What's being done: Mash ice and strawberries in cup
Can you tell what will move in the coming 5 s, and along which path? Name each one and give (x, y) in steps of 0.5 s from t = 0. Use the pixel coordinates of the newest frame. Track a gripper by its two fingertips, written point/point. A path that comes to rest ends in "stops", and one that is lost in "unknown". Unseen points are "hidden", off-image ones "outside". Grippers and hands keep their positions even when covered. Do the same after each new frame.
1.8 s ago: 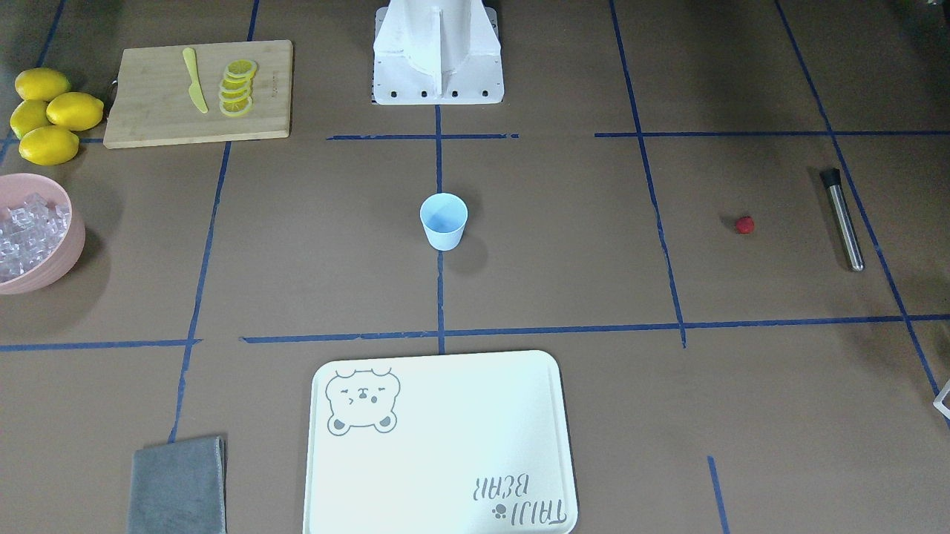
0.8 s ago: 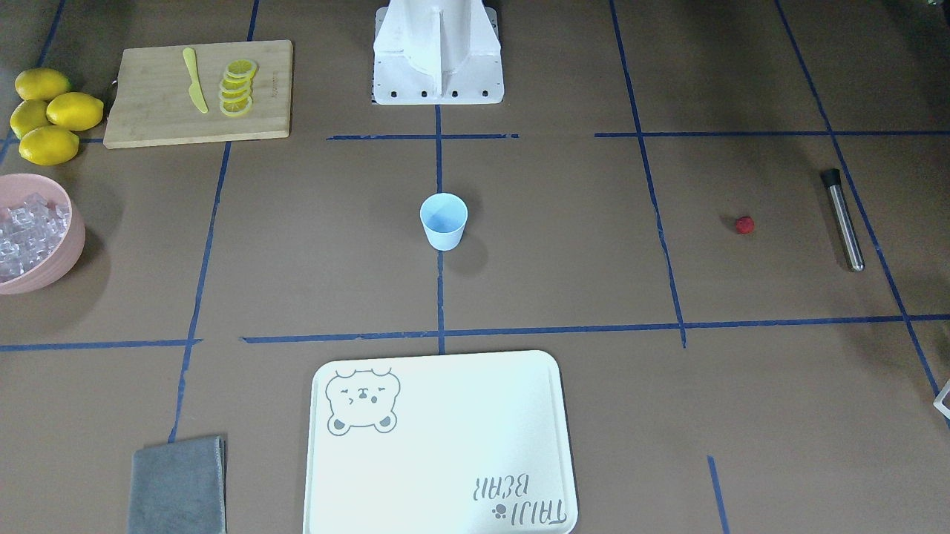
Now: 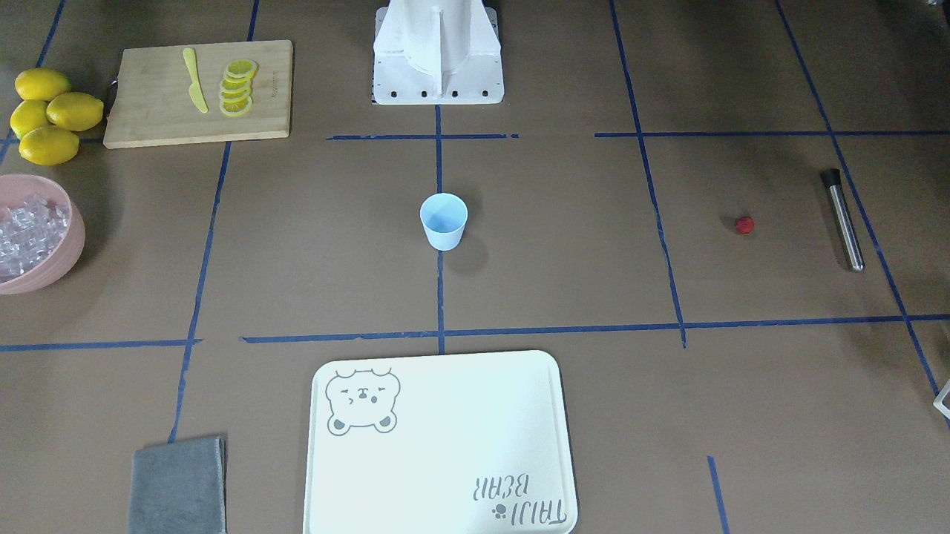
robot's right gripper: outside outside outside (2, 220)/outside (4, 224)/outside (3, 228)/outside (3, 228)/outside (2, 229)/outside outside outside (37, 211)/(18, 216)

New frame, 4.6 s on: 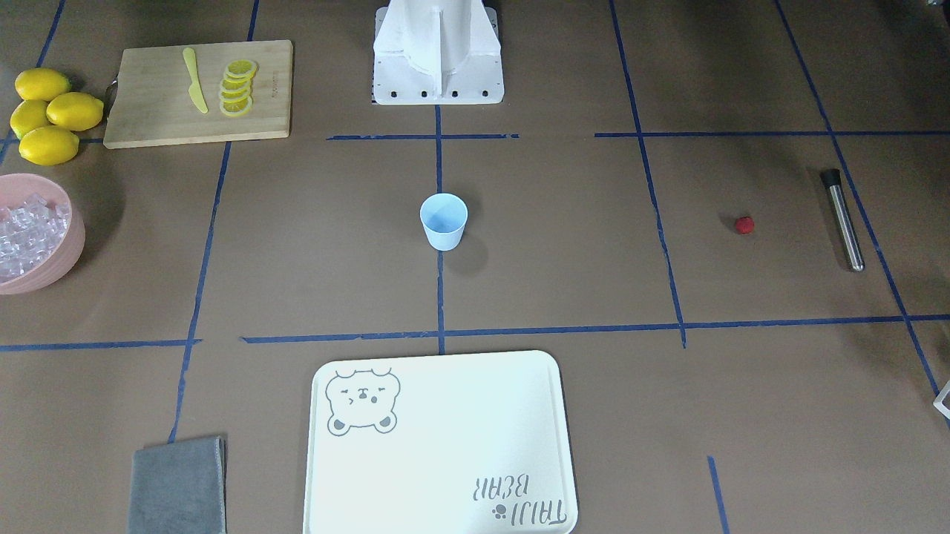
robot's right gripper: outside (87, 213)/(69, 218) (284, 187)/(268, 191) (423, 185)/(409, 187) (460, 207)/(446, 207) (451, 211)/(438, 211) (450, 210)/(437, 210) (458, 208)/(430, 209) (471, 203)/(420, 204) (468, 192)/(411, 194) (345, 166)/(281, 172)

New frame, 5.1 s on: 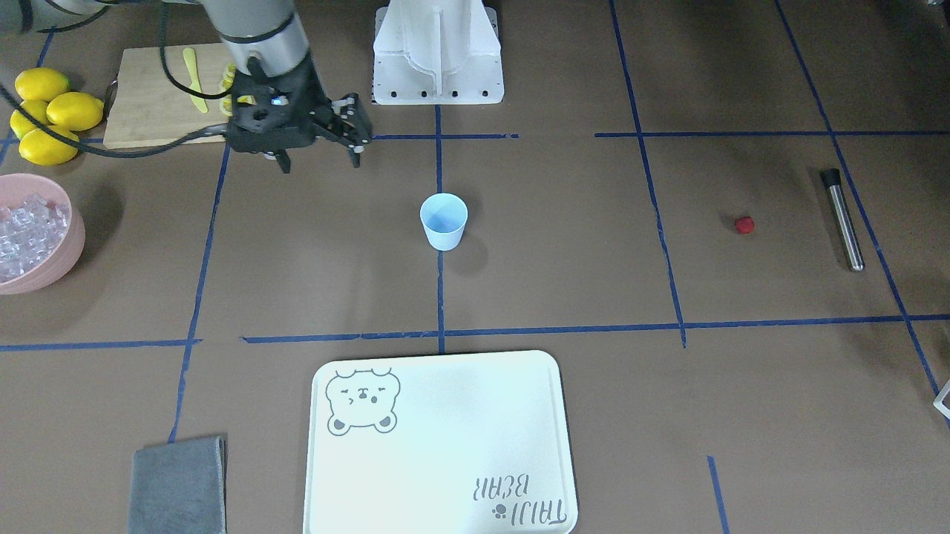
robot's right gripper: (327, 165)/(262, 171) (162, 163)/(90, 172) (66, 164)/outside (47, 184)/outside (39, 188)/outside (35, 200)/outside (34, 210)/outside (36, 212)/outside (45, 212)/(9, 222) stops

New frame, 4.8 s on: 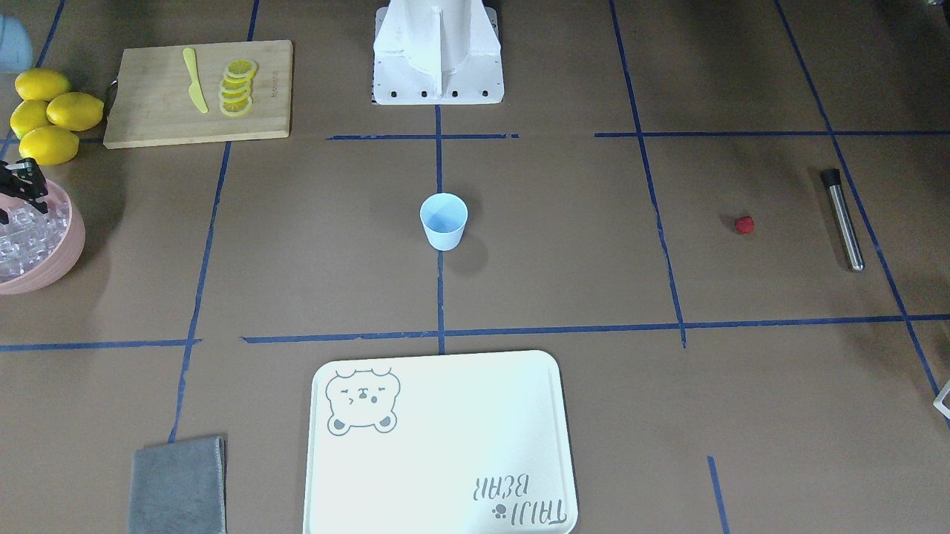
clear ice cube: (9, 220) (9, 218) (9, 217) (44, 216) (119, 214) (194, 212) (268, 210) (340, 207) (412, 204) (443, 208) (445, 216)
robot's right gripper: (46, 211)/(10, 221) (44, 211)/(11, 220) (39, 212)/(25, 216) (19, 205)/(4, 209) (22, 198)/(6, 203) (129, 211)/(113, 216) (314, 200)/(299, 203) (424, 200)/(410, 201) (449, 200)/(436, 201) stops

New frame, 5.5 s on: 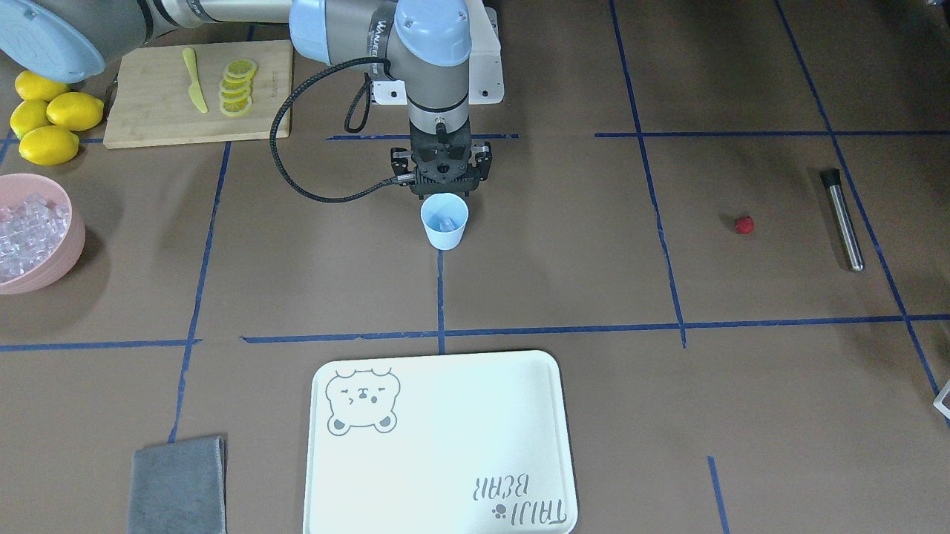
robot's right gripper: (464, 196)/(426, 199) (471, 194)/(416, 198) (427, 205)/(366, 208) (273, 189)/(205, 199) (120, 171)/(46, 183) (54, 175)/outside (30, 197)/outside (28, 226)/outside (26, 238)/outside (24, 242)/outside (24, 250)/outside

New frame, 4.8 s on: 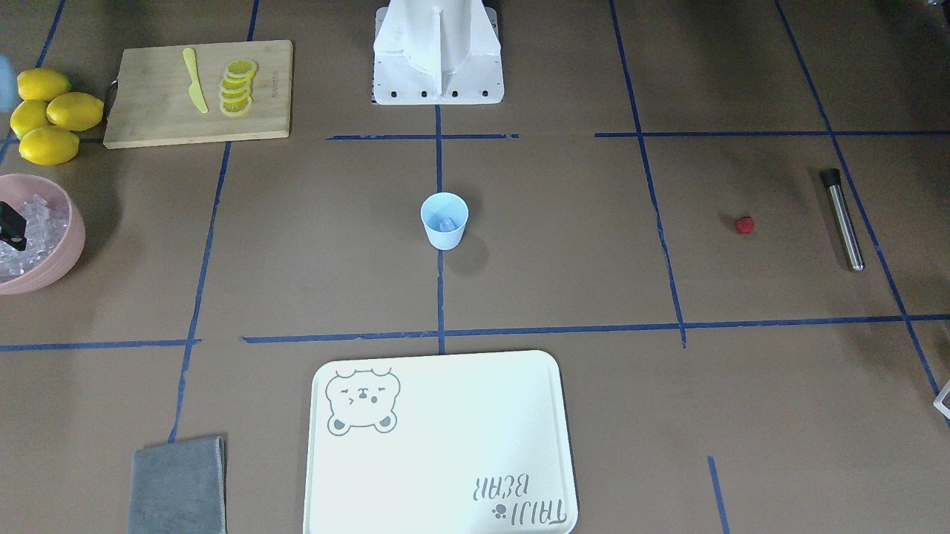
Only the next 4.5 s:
robot's right gripper: (24, 246)/outside (22, 253)/outside (21, 253)/outside (24, 252)/outside (28, 250)/outside (29, 250)/outside (20, 253)/(5, 254) (2, 241)/outside (17, 211)/outside (226, 214)/(211, 215)

